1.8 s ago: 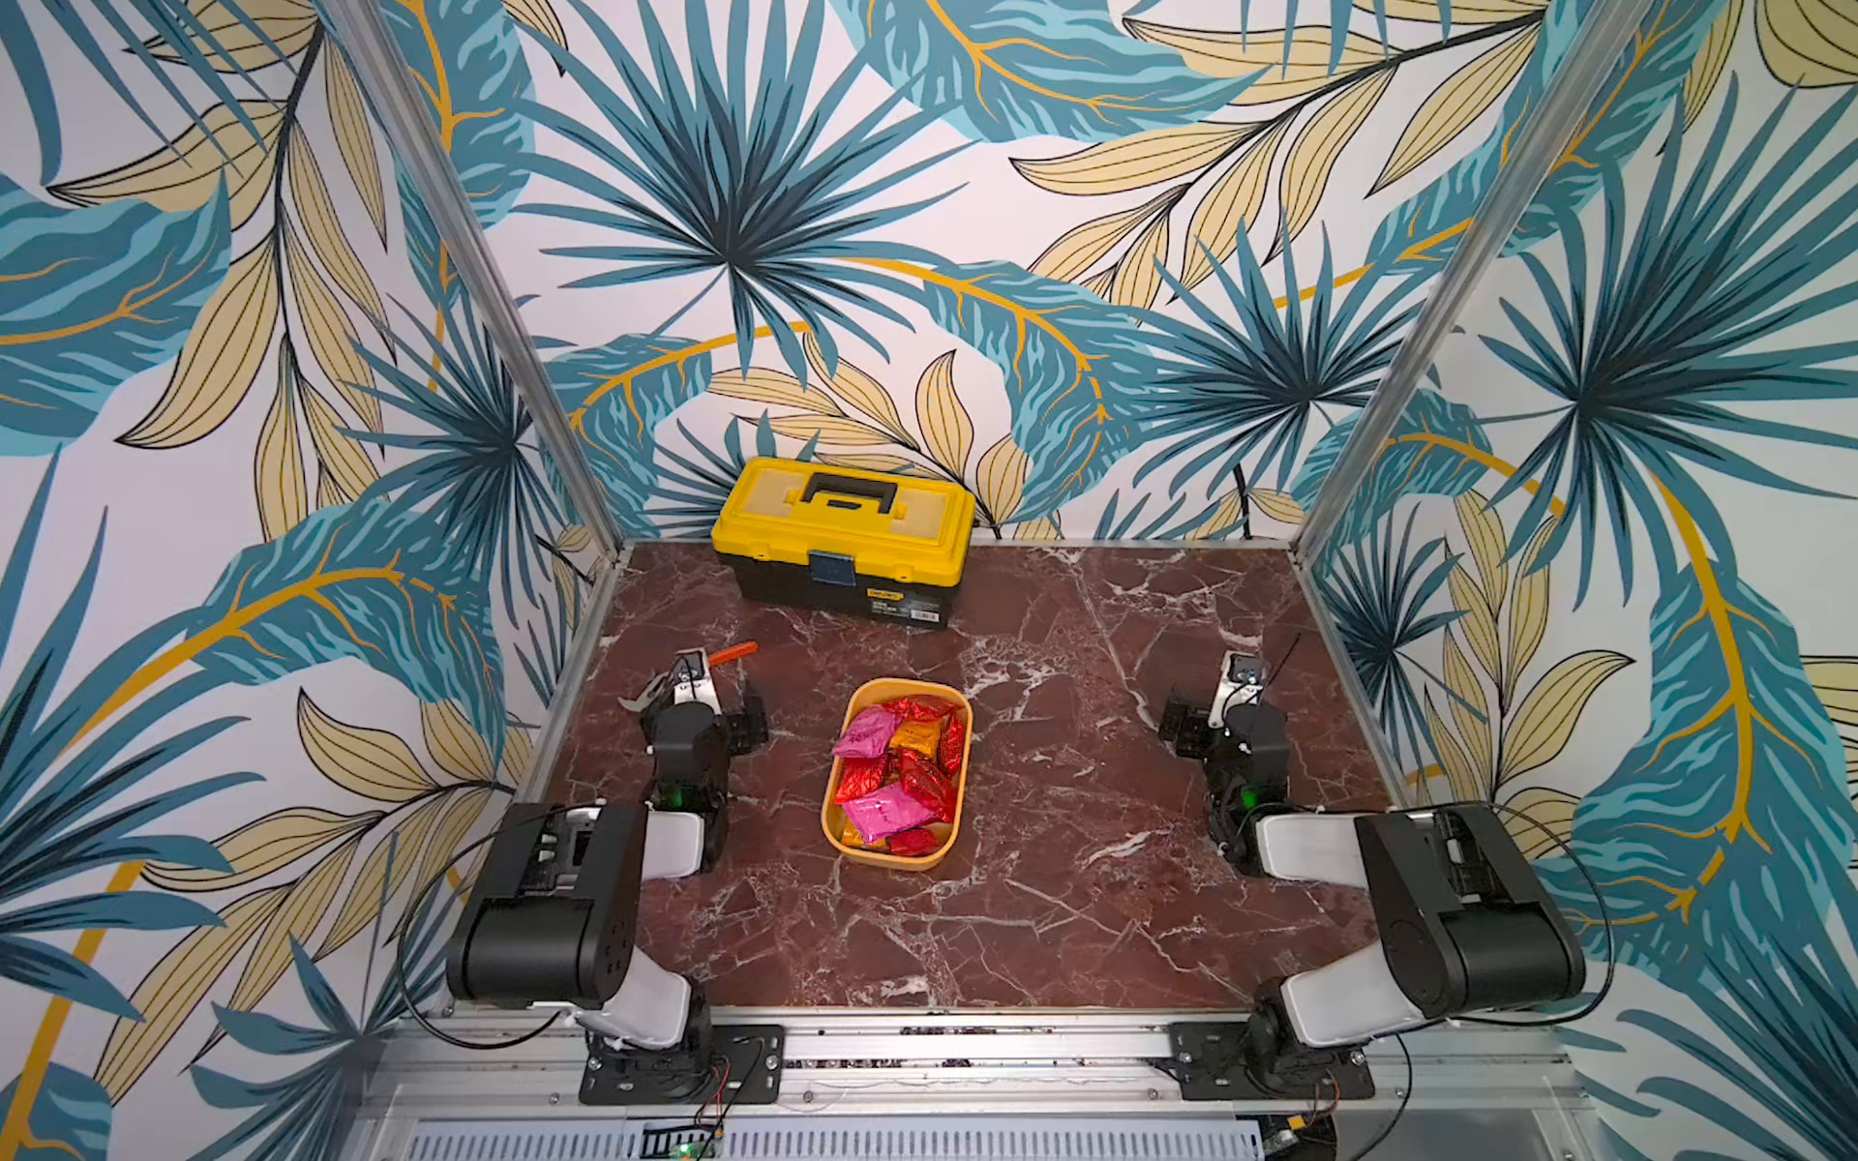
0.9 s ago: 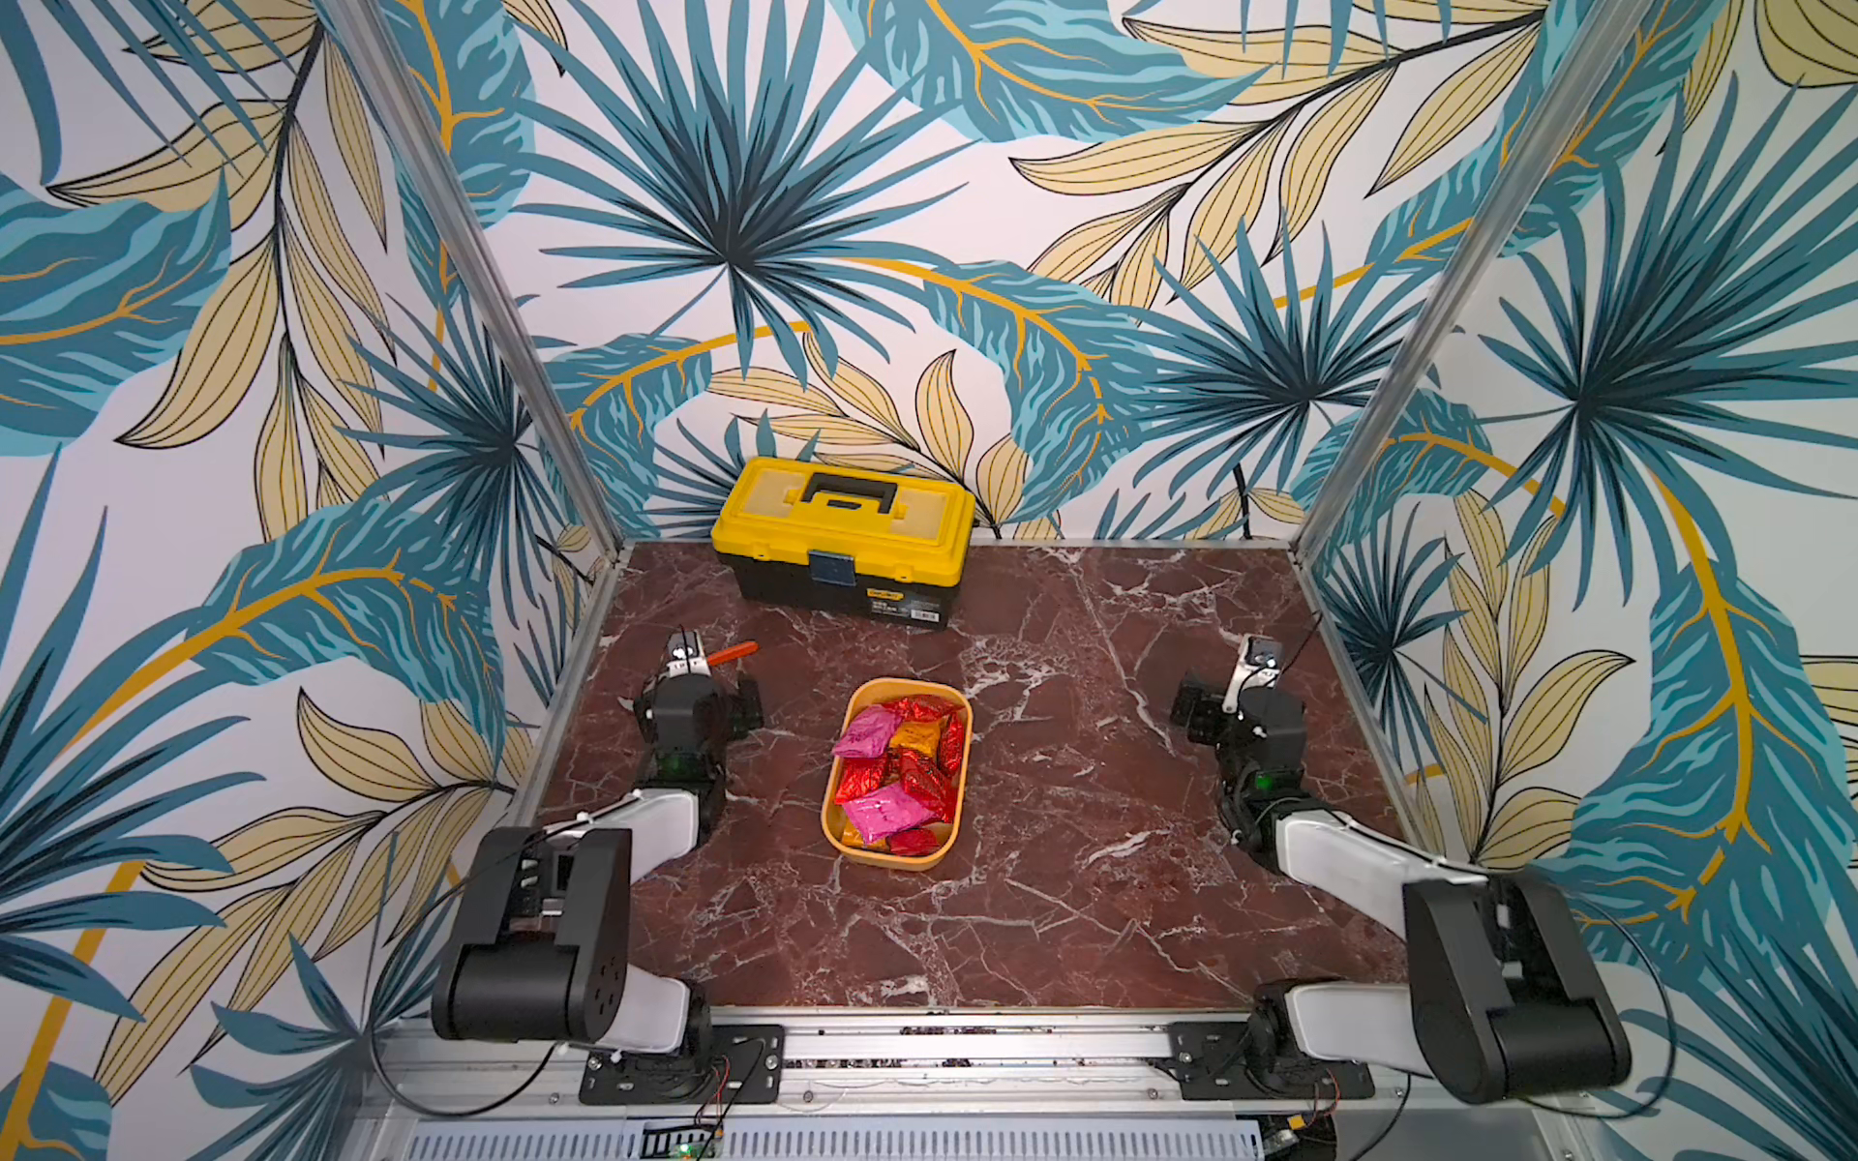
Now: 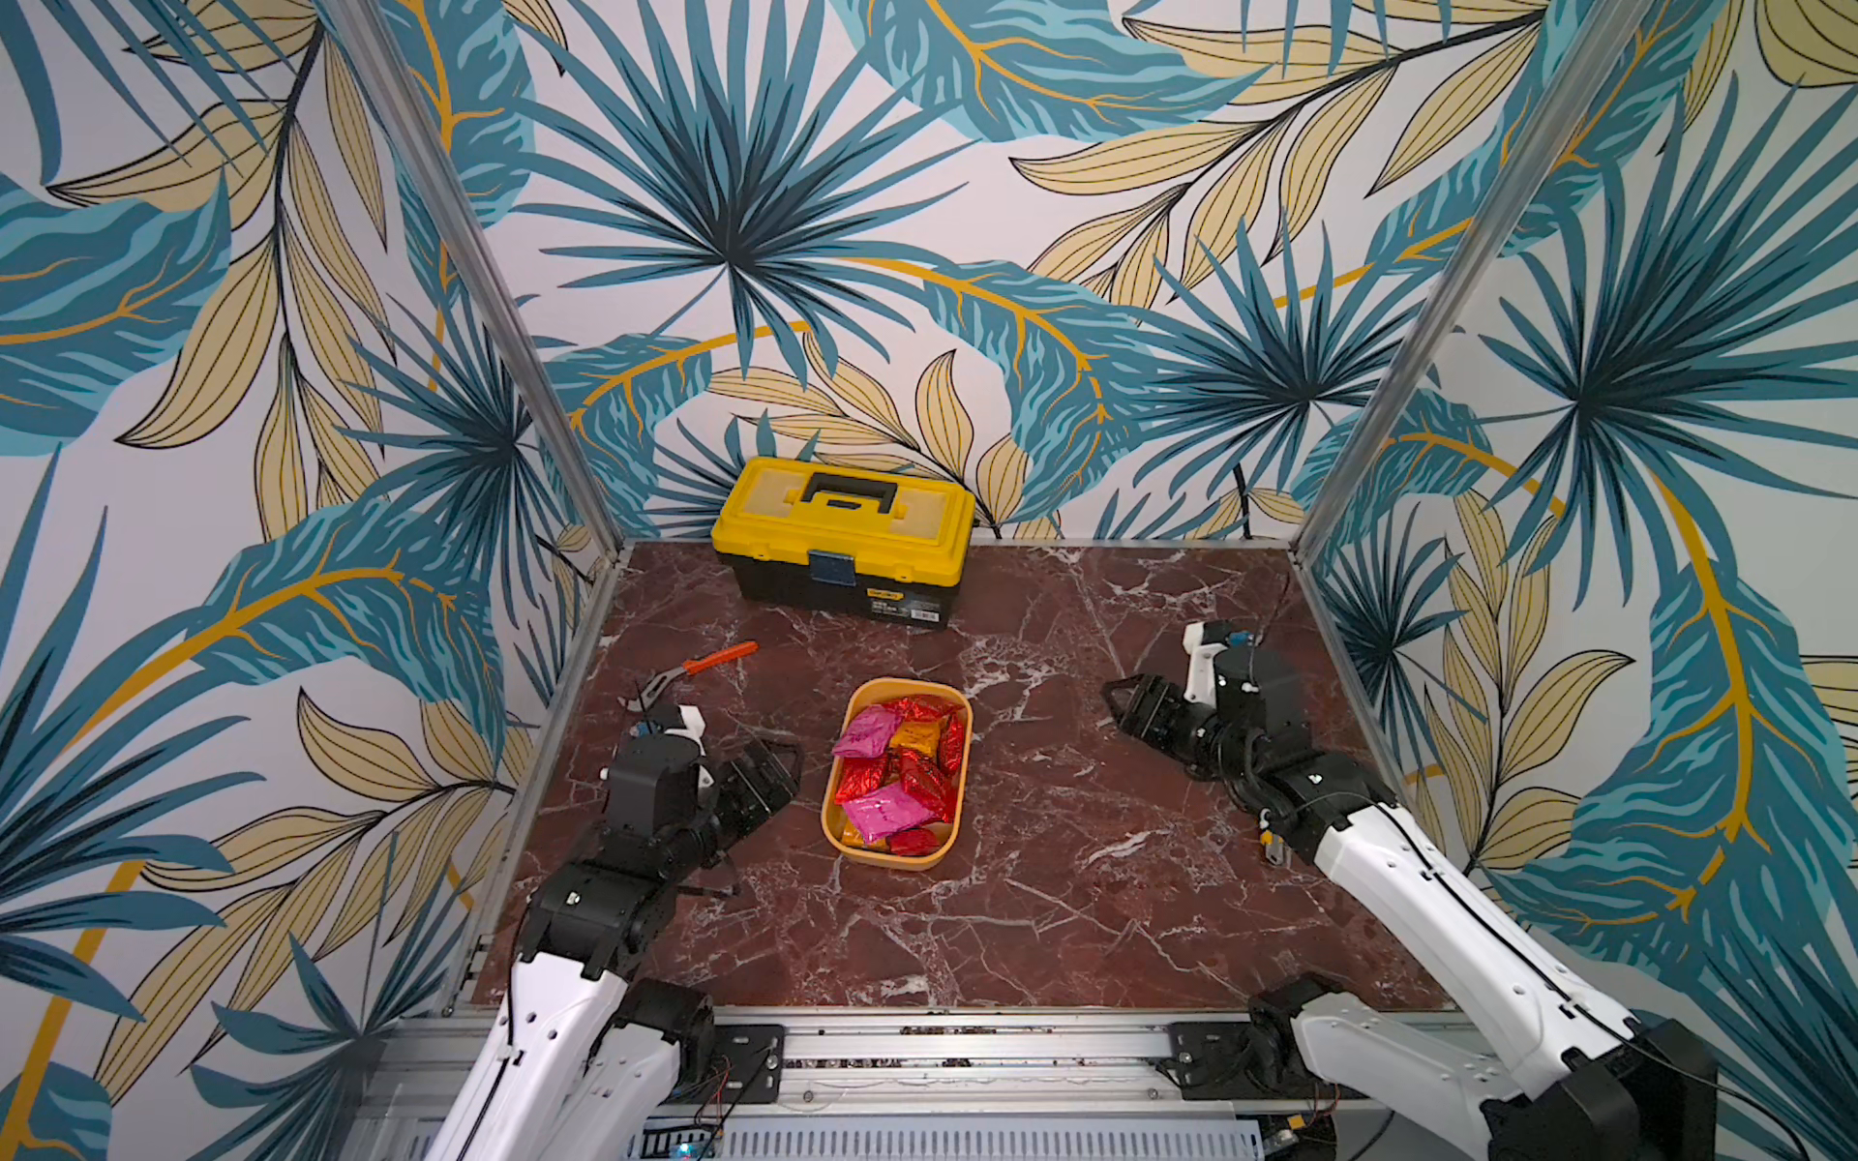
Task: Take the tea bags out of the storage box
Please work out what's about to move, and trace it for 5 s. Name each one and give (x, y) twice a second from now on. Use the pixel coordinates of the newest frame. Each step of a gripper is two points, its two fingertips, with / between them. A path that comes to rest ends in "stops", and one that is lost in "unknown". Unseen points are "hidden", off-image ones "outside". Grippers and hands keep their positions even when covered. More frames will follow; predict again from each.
red tea bag: (917, 714) (917, 714) (917, 714) (917, 714) (917, 714) (917, 714) (915, 714) (970, 668) (1037, 657) (1073, 713) (1068, 714)
robot's left gripper: (754, 794)/(802, 753) (793, 848)/(845, 808) (797, 846)/(851, 804) (794, 841)/(848, 799) (792, 841)/(847, 798) (790, 845)/(845, 801) (789, 845)/(845, 802) (807, 808)/(865, 766) (928, 772)/(989, 741) (947, 770)/(1009, 742) (913, 770)/(976, 740)
robot's right gripper: (1103, 689)/(1137, 708) (991, 705)/(1020, 720) (958, 674)/(975, 700) (947, 688)/(955, 716) (944, 696)/(951, 724) (941, 704)/(945, 725) (945, 718)/(946, 720) (951, 695)/(951, 696) (1108, 653)/(1109, 654) (1100, 726)/(1101, 727) (1101, 710)/(1124, 735)

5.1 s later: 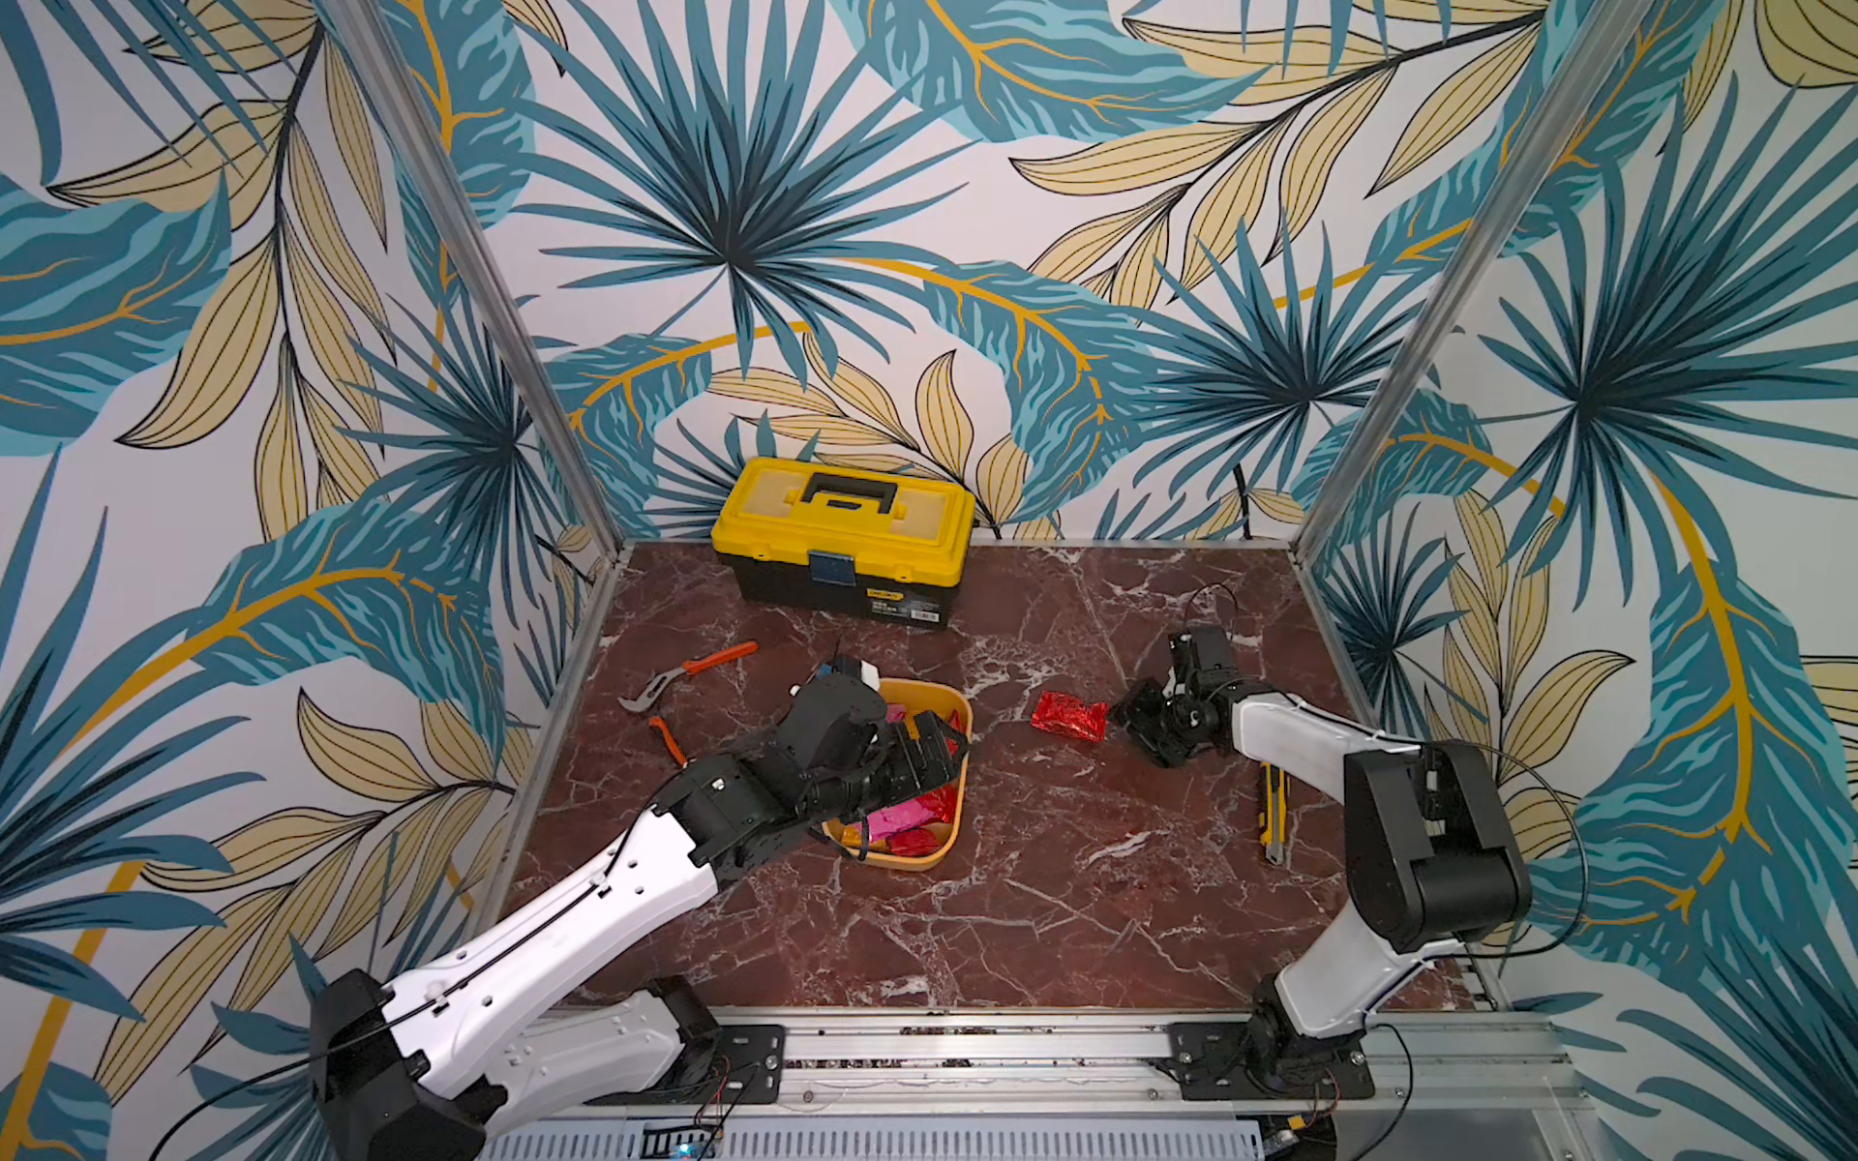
red tea bag: (920, 778) (920, 778) (920, 778) (920, 778) (920, 778) (920, 778) (923, 781) (950, 777) (1018, 768) (1085, 758) (1107, 758)
robot's left gripper: (900, 774)/(965, 744) (842, 793)/(911, 762) (870, 797)/(907, 783) (890, 790)/(914, 781) (896, 771)/(918, 763) (892, 764)/(907, 759) (903, 762)/(906, 761) (900, 742)/(902, 741) (951, 709)/(952, 708) (1071, 727)/(1073, 726) (1082, 744)/(1083, 744)
robot's right gripper: (1109, 716)/(1133, 740) (1111, 709)/(1134, 722) (1033, 786)/(1054, 788) (1045, 807)/(1068, 810) (1046, 813)/(1068, 815) (1047, 812)/(1069, 814) (1047, 809)/(1070, 812) (1060, 803)/(1084, 805) (1117, 756)/(1152, 761) (1206, 755)/(1250, 764) (1216, 770)/(1262, 779)

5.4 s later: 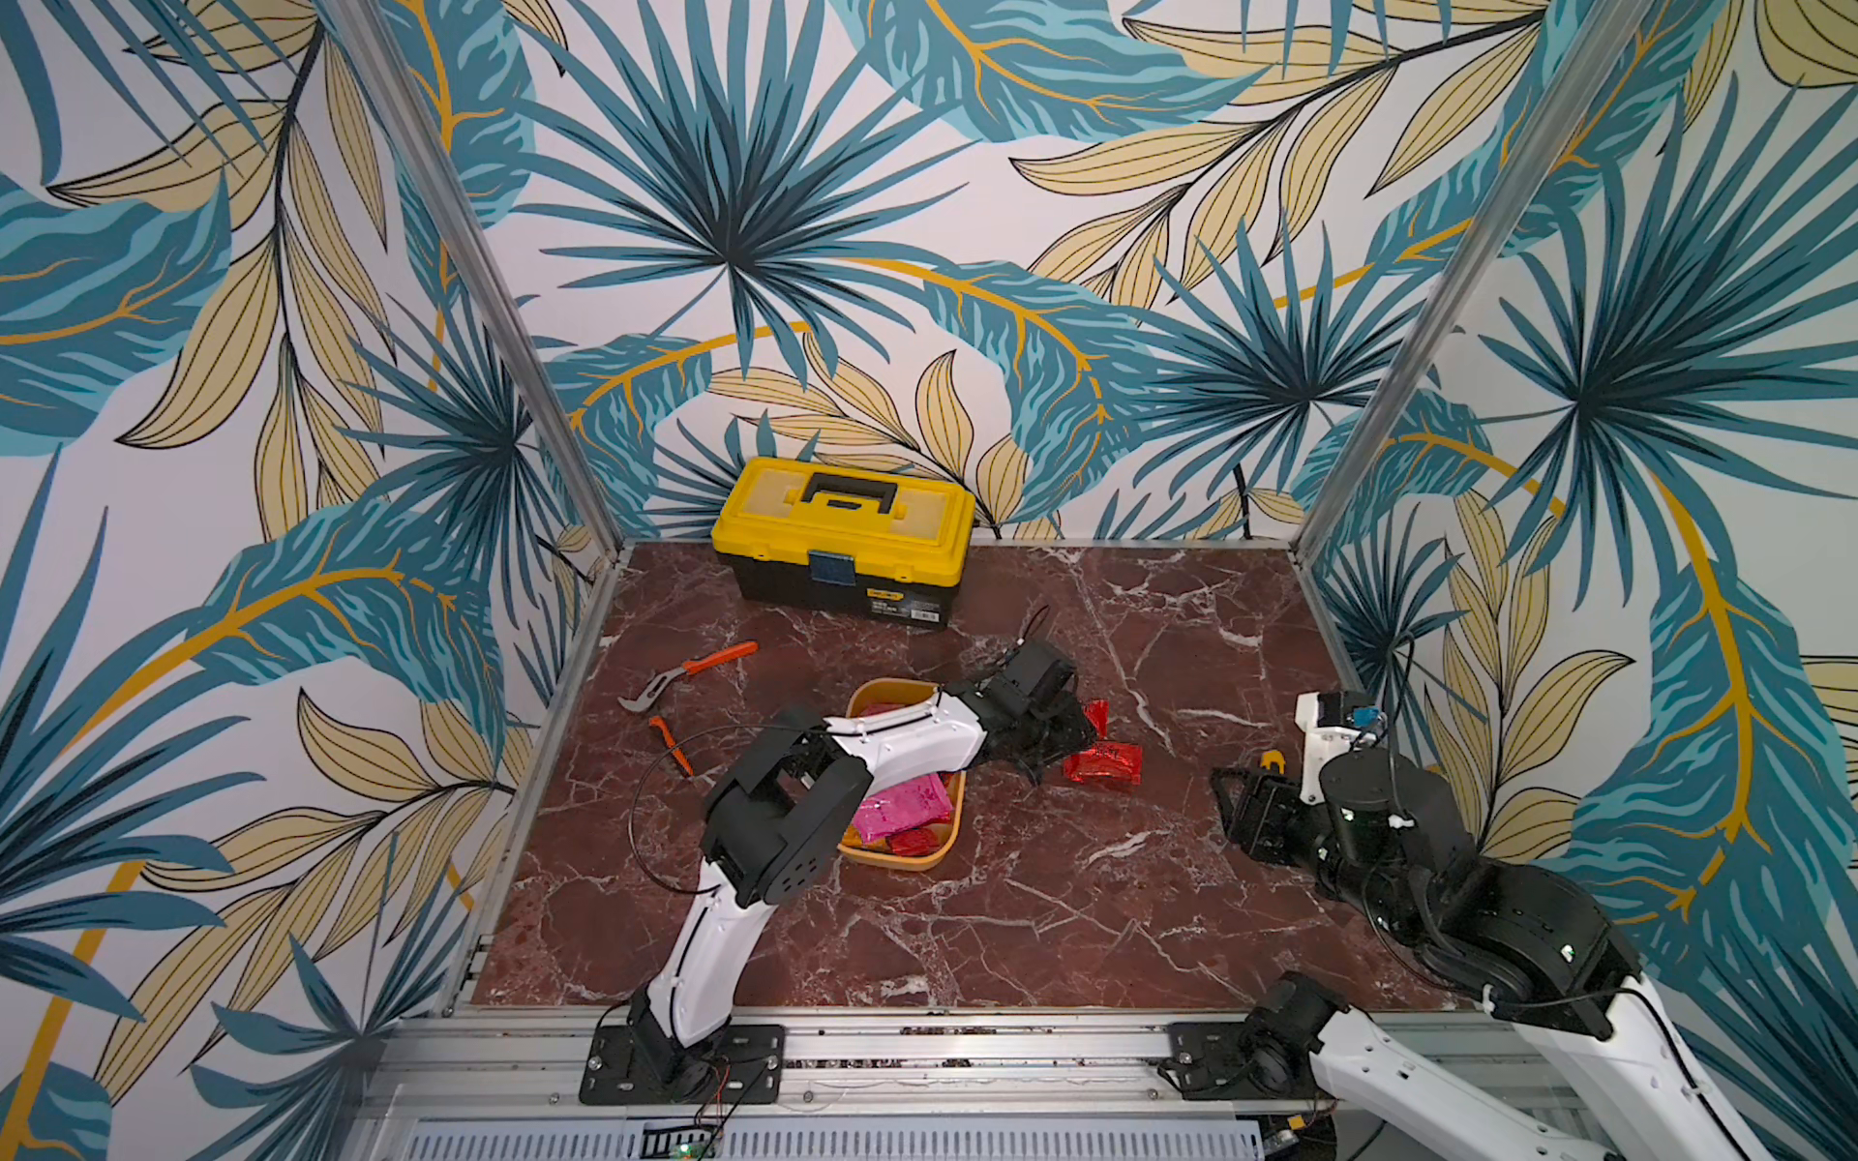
red tea bag: (909, 836) (909, 836) (909, 836) (909, 836) (909, 836) (909, 836) hidden hidden hidden (981, 755) (1061, 711)
robot's left gripper: (1066, 747)/(1096, 732) (1050, 694)/(1088, 679) (874, 723)/(916, 700) (767, 819)/(809, 784) (767, 868)/(803, 828) (763, 876)/(799, 833) (759, 880)/(797, 836) (759, 881)/(797, 836) (771, 855)/(809, 813) (873, 790)/(914, 760) (969, 773)/(1011, 750)
robot's right gripper: (1213, 773)/(1259, 782) (1164, 775)/(1204, 778) (1049, 794)/(1077, 792) (951, 848)/(975, 830) (927, 846)/(953, 816) (911, 862)/(929, 832) (908, 853)/(919, 834) (909, 844)/(910, 842) (923, 818)/(925, 817) (1047, 732)/(1048, 731) (1144, 682)/(1146, 682)

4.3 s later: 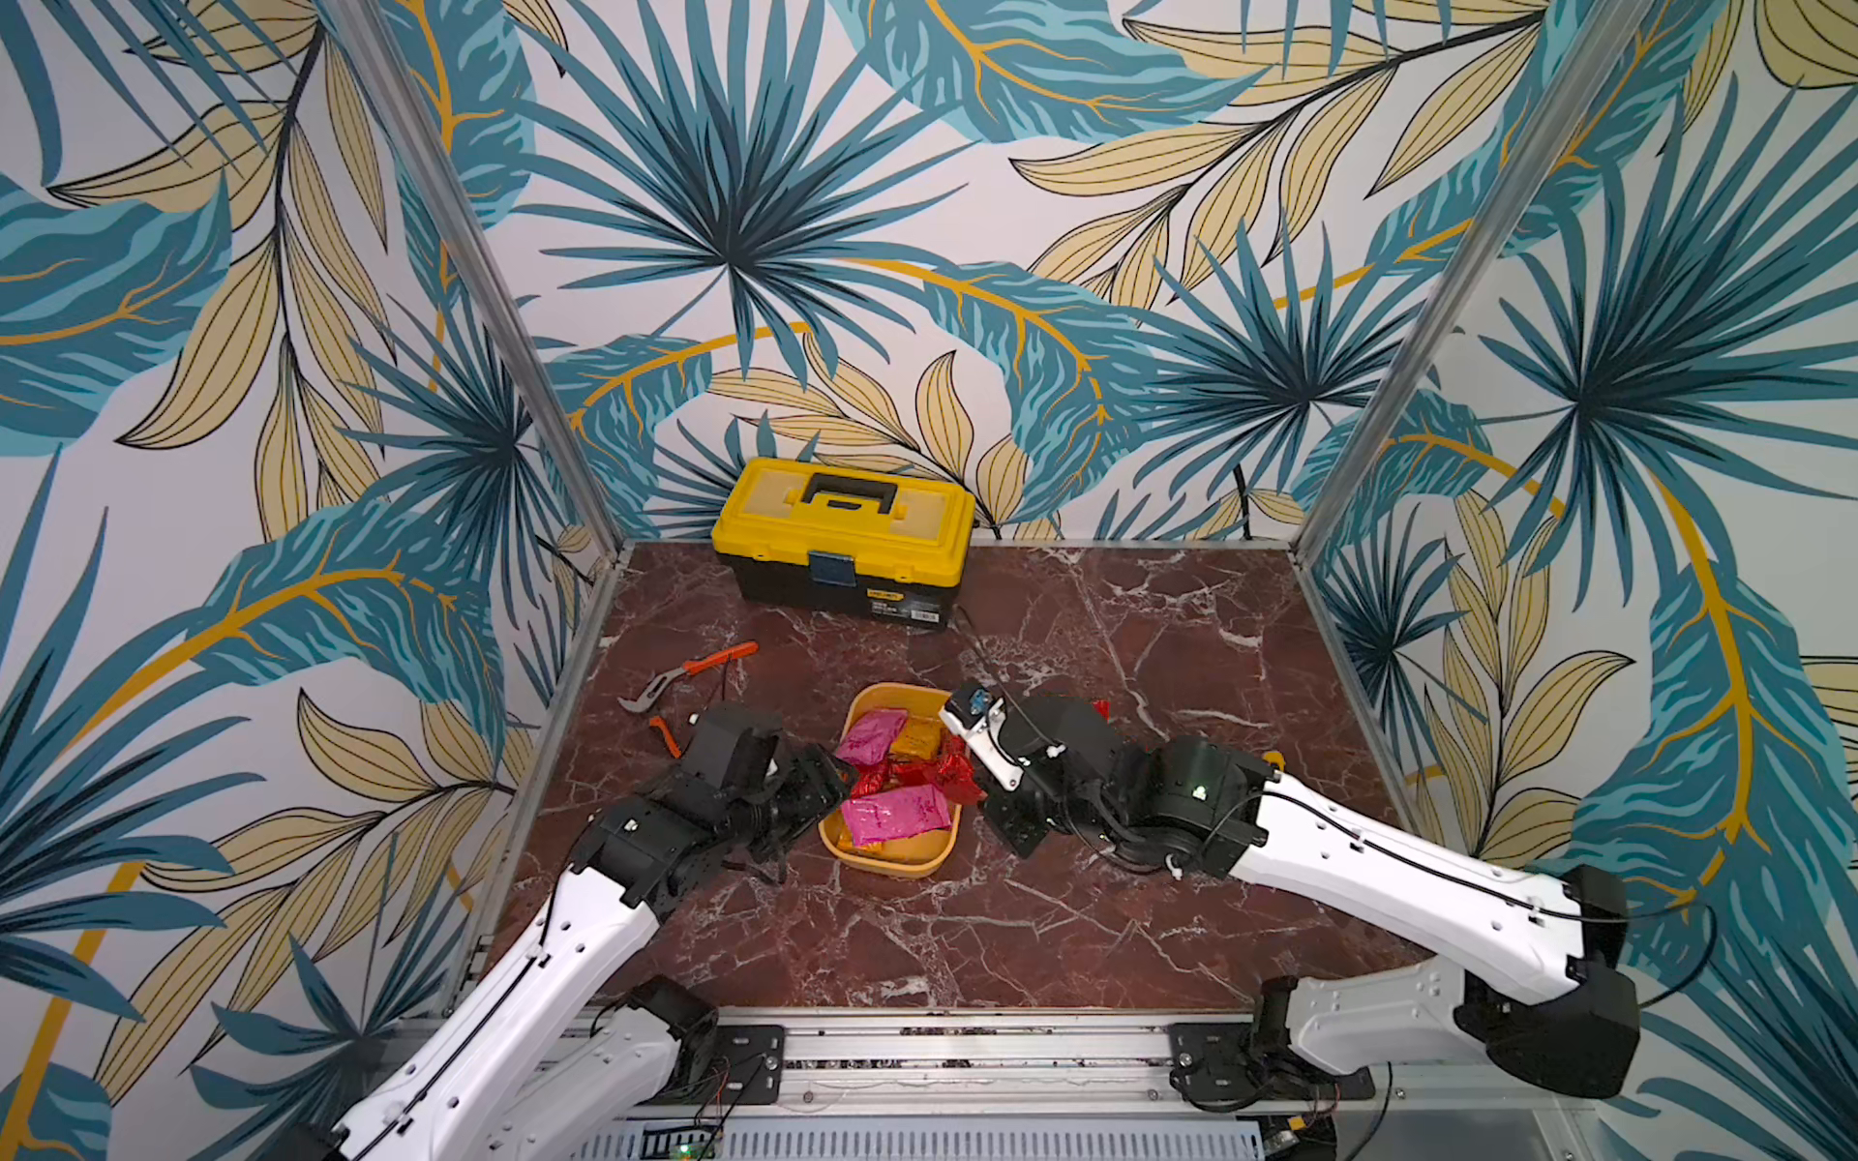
red tea bag: (949, 772) (1029, 729) (1109, 685) (1149, 659) (1140, 675) (1124, 692) stops
robot's left gripper: (819, 808)/(858, 773) (941, 777)/(984, 752) (992, 780)/(1035, 758) (971, 758)/(1013, 734) (858, 767)/(900, 735) (811, 801)/(853, 765) (820, 799)/(849, 770) (823, 823)/(849, 799) (839, 837)/(861, 819) (847, 828)/(862, 818) (859, 818)/(860, 817)
robot's right gripper: (979, 776)/(980, 774) (1130, 690)/(1132, 690) (1159, 669)/(1160, 670) (1171, 657)/(1171, 658) (1162, 674)/(1162, 675) (1150, 707)/(1151, 709) (1152, 709)/(1172, 734) (1176, 677)/(1209, 709) (1099, 707)/(1125, 722) (1056, 747)/(1078, 759) (1051, 747)/(1071, 759)

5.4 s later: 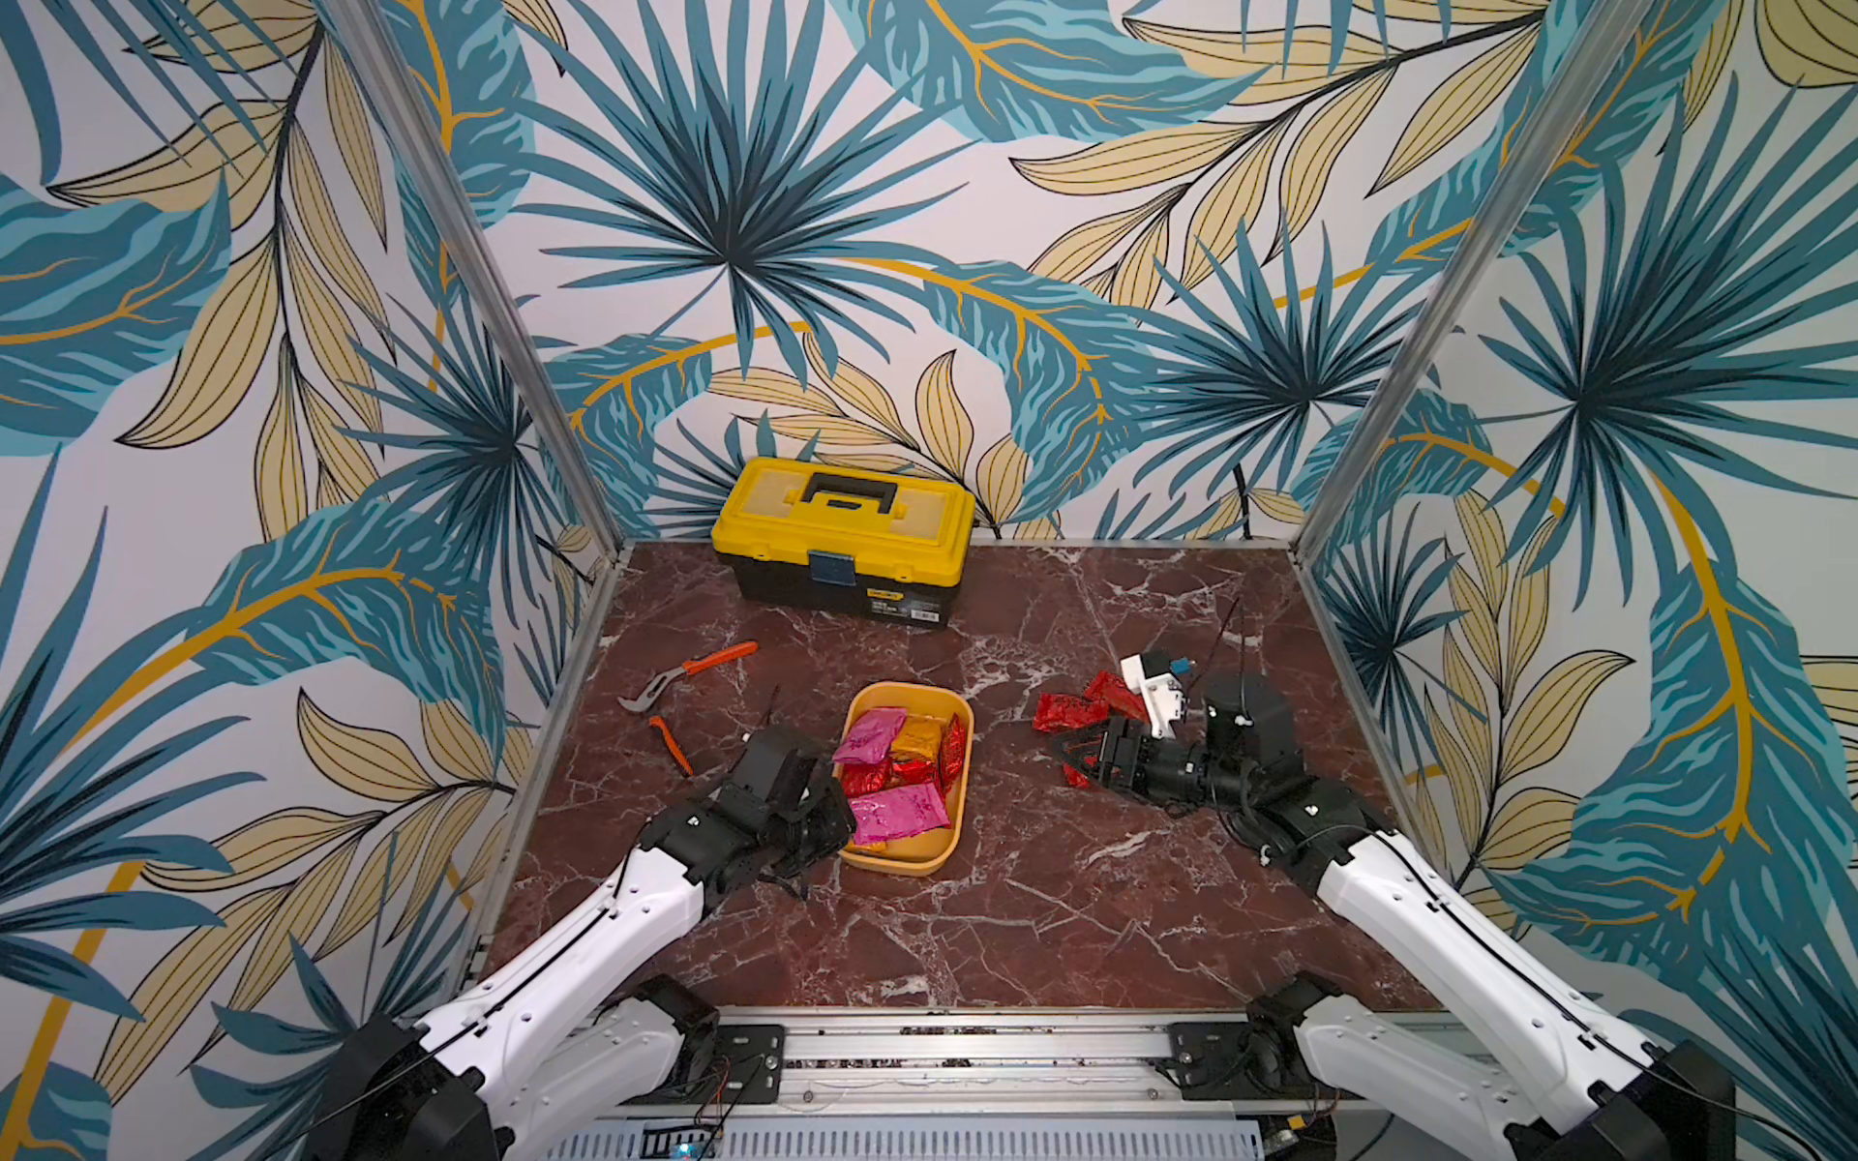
pink tea bag: (894, 813) (871, 795) (903, 766) (1045, 790) (1127, 819) (1139, 831) stops
robot's left gripper: (851, 822)/(852, 822) (832, 803)/(834, 803) (864, 774)/(865, 773) (1013, 782)/(1015, 781) (1096, 823)/(1098, 822) (1085, 827)/(1120, 811) (1066, 826)/(1106, 813) (966, 783)/(1012, 766) (805, 806)/(844, 771) (789, 850)/(813, 807) (804, 833)/(818, 795)
robot's right gripper: (1049, 744)/(1069, 755) (1050, 741)/(1070, 752) (1081, 711)/(1101, 722) (1164, 683)/(1181, 697) (1169, 693)/(1184, 708) (1168, 709)/(1184, 723) (1169, 702)/(1190, 718) (1120, 725)/(1145, 738) (1011, 743)/(1041, 746) (897, 741)/(922, 728) (885, 753)/(908, 737)

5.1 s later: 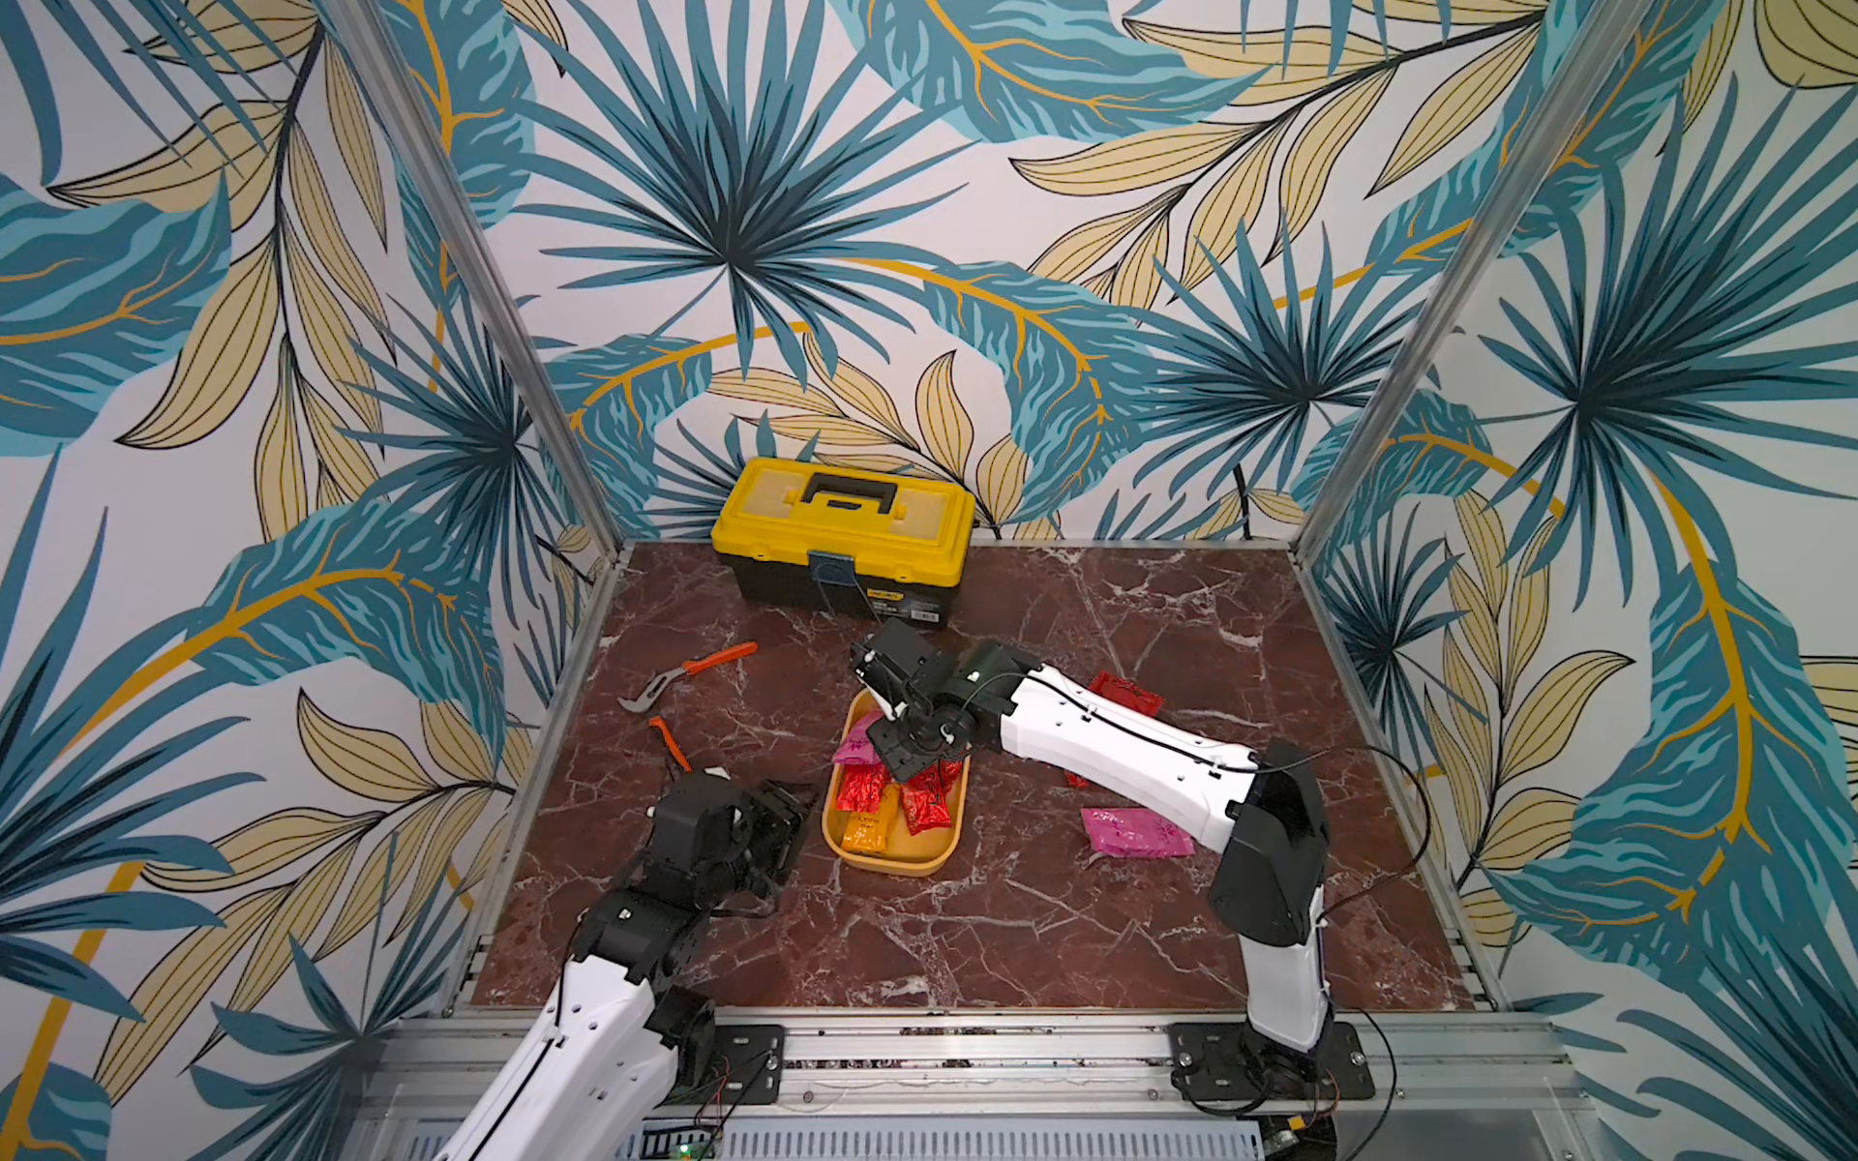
pink tea bag: (871, 737) (871, 737) (871, 737) (874, 735) (880, 725) (916, 713) (1068, 691) (1153, 726) (1173, 769) stops
robot's left gripper: (808, 825)/(820, 789) (837, 789)/(841, 758) (845, 773)/(848, 744) (853, 760)/(856, 740) (861, 748)/(861, 746) (886, 727)/(887, 724) (1041, 700)/(1043, 699) (1141, 735)/(1144, 734) (1154, 773)/(1157, 771) (1143, 770)/(1174, 757) (1121, 732)/(1154, 718)
robot's right gripper: (889, 749)/(912, 734) (967, 730)/(992, 717) (1004, 731)/(1032, 718) (1012, 739)/(1040, 726) (1011, 738)/(1040, 725) (1034, 733)/(1065, 722) (1174, 710)/(1210, 713) (1208, 730)/(1241, 739) (1205, 738)/(1238, 748) (1200, 744)/(1232, 753) (1179, 734)/(1211, 744)

